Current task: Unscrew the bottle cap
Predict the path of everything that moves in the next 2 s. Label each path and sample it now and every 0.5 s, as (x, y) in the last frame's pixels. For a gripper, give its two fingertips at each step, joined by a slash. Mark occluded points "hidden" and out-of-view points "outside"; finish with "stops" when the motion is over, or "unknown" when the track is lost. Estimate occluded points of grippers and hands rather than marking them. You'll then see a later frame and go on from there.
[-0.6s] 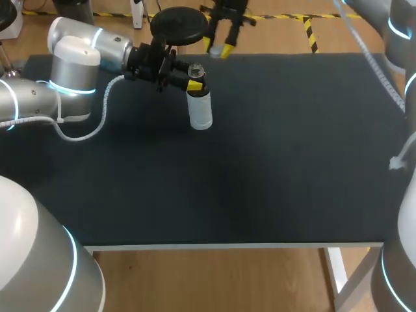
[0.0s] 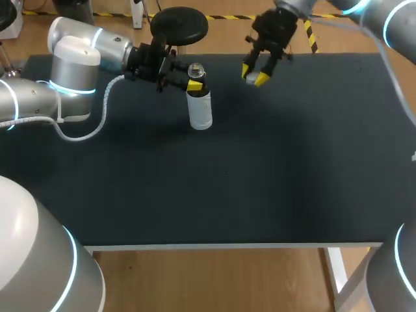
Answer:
white bottle cap: (252, 78) (254, 99) (257, 105) (258, 113) (258, 118)
robot's right gripper: (254, 87)/(244, 82) (253, 107)/(245, 100) (254, 112)/(250, 106) (254, 117)/(251, 109) (258, 120)/(251, 103)

